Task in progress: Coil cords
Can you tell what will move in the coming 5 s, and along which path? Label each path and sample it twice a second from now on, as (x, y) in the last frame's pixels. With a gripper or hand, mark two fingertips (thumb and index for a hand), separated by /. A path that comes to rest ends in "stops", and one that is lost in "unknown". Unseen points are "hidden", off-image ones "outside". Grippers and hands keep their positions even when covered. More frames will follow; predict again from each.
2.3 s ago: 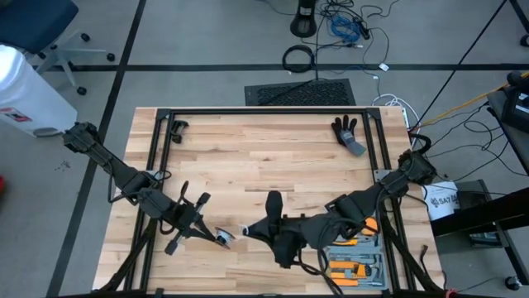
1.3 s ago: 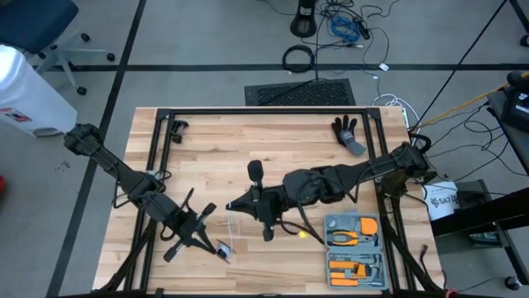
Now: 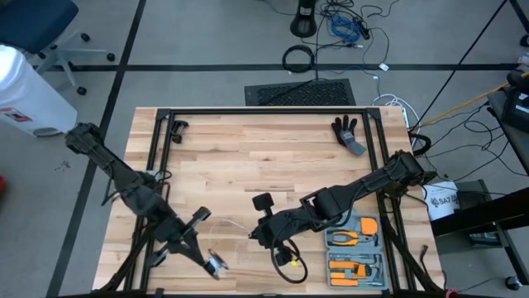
small cord spool: (215, 264) (216, 253) (217, 243) stops
thin white cord: (223, 232) (218, 235) (215, 237) (216, 238) (215, 238) (215, 238) (216, 239) (217, 241) (220, 242) (226, 243) (231, 245)
white office chair: (525, 60) (523, 54) (520, 49) (517, 45) (513, 42) stops
robot's left gripper: (203, 264)/(203, 264) (205, 254)/(205, 254) (205, 247)/(204, 247) (205, 247)/(204, 247) (205, 247)/(205, 247) (205, 247)/(205, 247) (205, 248)/(205, 248) (205, 248)/(205, 248) (205, 248)/(205, 248) (204, 243)/(204, 243) (207, 235)/(207, 235)
robot's right gripper: (250, 237)/(250, 237) (253, 231)/(251, 218) (248, 227)/(250, 212) (219, 239)/(220, 229) (221, 232)/(223, 223) (217, 233)/(219, 224) (222, 230)/(224, 223) (220, 225)/(222, 218) (223, 221)/(223, 221) (240, 232)/(240, 232) (250, 251)/(250, 251)

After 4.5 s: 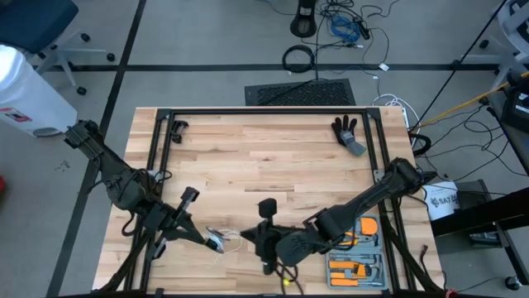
small cord spool: (216, 239) (216, 240) (216, 240) (219, 240) (224, 247) (226, 251) (224, 252) (224, 249) (224, 243) (225, 238) (225, 237)
thin white cord: (226, 243) (231, 245) (235, 247) (236, 249) (239, 247) (239, 247) (239, 248) (235, 245) (229, 239) (224, 234) (222, 233)
robot's left gripper: (204, 243)/(204, 243) (207, 235)/(207, 235) (209, 236)/(209, 237) (209, 242)/(209, 242) (215, 248)/(214, 248) (215, 254)/(214, 254) (213, 260)/(213, 260) (216, 247)/(216, 248) (217, 241)/(217, 241) (213, 240)/(213, 240) (213, 240)/(213, 240)
robot's right gripper: (240, 232)/(240, 232) (250, 251)/(250, 251) (241, 240)/(241, 240) (232, 233)/(232, 233) (224, 230)/(224, 230) (222, 229)/(222, 229) (223, 216)/(222, 212) (261, 227)/(260, 218) (232, 232)/(234, 225) (230, 228)/(232, 221) (225, 227)/(227, 220)

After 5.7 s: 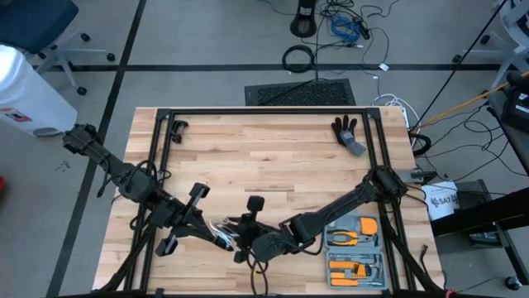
small cord spool: (225, 237) (225, 237) (225, 237) (224, 238) (223, 239) (222, 240) (222, 238) (222, 236) (222, 233) (224, 228) (225, 226)
thin white cord: (222, 233) (222, 232) (222, 232) (221, 232) (219, 232) (219, 233) (222, 234) (225, 235) (228, 236) (236, 234) (239, 233)
mop with green grip: hidden hidden hidden hidden hidden (45, 187) (44, 177) (43, 168) (45, 158) (27, 172) (6, 161)
robot's left gripper: (213, 240)/(213, 240) (213, 240)/(213, 240) (213, 240)/(213, 240) (210, 243)/(210, 243) (210, 243)/(210, 243) (210, 243)/(210, 243) (210, 243)/(210, 243) (209, 242)/(209, 242) (211, 235)/(211, 235) (213, 233)/(213, 233) (215, 229)/(215, 229)
robot's right gripper: (224, 220)/(224, 217) (223, 223)/(225, 214) (223, 218)/(223, 217) (227, 225)/(228, 223) (225, 227)/(229, 215) (217, 227)/(220, 216) (218, 221)/(218, 221) (221, 223)/(221, 223) (234, 228)/(234, 228) (249, 229)/(250, 224) (250, 242)/(252, 233)

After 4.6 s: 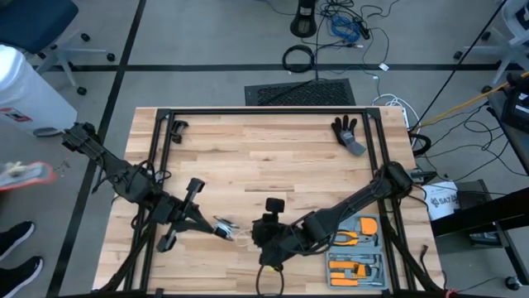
small cord spool: (224, 228) (226, 225) (226, 225) (226, 225) (226, 225) (226, 226) (226, 228) (227, 229) (228, 229) (229, 233) (231, 241)
thin white cord: (237, 234) (239, 233) (235, 231) (232, 230) (231, 230) (232, 230) (236, 231) (240, 235) (243, 240) (246, 242) (243, 230)
mop with green grip: (22, 175) (2, 157) hidden hidden (20, 191) (50, 228) (77, 241) (73, 209) (69, 178) (66, 151) (64, 161)
robot's left gripper: (213, 232)/(213, 232) (215, 229)/(214, 229) (215, 229)/(214, 229) (215, 229)/(214, 229) (214, 230)/(214, 230) (214, 230)/(214, 230) (216, 231)/(216, 231) (217, 228)/(217, 228) (221, 220)/(221, 220) (220, 235)/(220, 235) (222, 243)/(222, 243)
robot's right gripper: (252, 230)/(253, 223) (249, 238)/(251, 230) (248, 232)/(251, 224) (230, 224)/(234, 215) (232, 223)/(235, 214) (231, 213)/(231, 213) (247, 231)/(247, 231) (261, 252)/(261, 252) (259, 261)/(259, 261) (255, 254)/(255, 254) (246, 238)/(246, 238)

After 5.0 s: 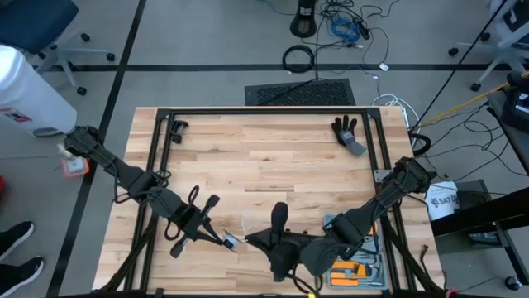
small cord spool: (231, 241) (232, 246) (239, 250) (238, 257) (235, 259) (229, 244) (226, 235) stops
thin white cord: (243, 230) (238, 239) (238, 246) (236, 253) (232, 255) (227, 239) (226, 231) stops
mop with green grip: (64, 161) (89, 179) (69, 159) (84, 128) (104, 90) (124, 37) (146, 13) (139, 34) (121, 85) (87, 134) (69, 139)
hand on the right: outside outside outside outside (54, 88)/(45, 100) (78, 32)/(71, 39) (78, 7)/(70, 11) outside outside outside outside
robot's left gripper: (222, 243)/(222, 243) (224, 246)/(224, 246) (232, 251)/(232, 251) (228, 257)/(228, 257) (224, 262)/(224, 262) (217, 245)/(216, 245) (214, 236)/(214, 236) stops
robot's right gripper: (246, 238)/(246, 238) (242, 242)/(242, 242) (234, 236)/(234, 236) (233, 236)/(233, 236) (236, 234)/(235, 228) (248, 238)/(248, 230) (228, 235)/(231, 223) (229, 237)/(230, 228) (221, 235)/(221, 224) stops

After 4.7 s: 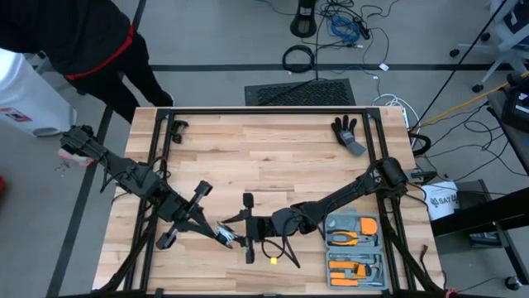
mop with green grip: (74, 148) (66, 132) (139, 84) (158, 47) hidden (153, 25) (130, 47) (101, 74) (72, 102) (76, 93) (110, 94)
white office chair: (508, 35) (508, 35) (508, 35) (506, 33) (504, 31) (499, 29) (495, 29) (491, 28) stops
robot's right gripper: (218, 234)/(218, 224) (218, 233)/(218, 223) (217, 232)/(217, 231) (217, 234)/(217, 228) (220, 231)/(220, 231) (225, 232)/(225, 232) (249, 229)/(249, 223) (239, 236)/(238, 227) (232, 232)/(233, 224) (233, 233)/(233, 231) (232, 240)/(232, 229)

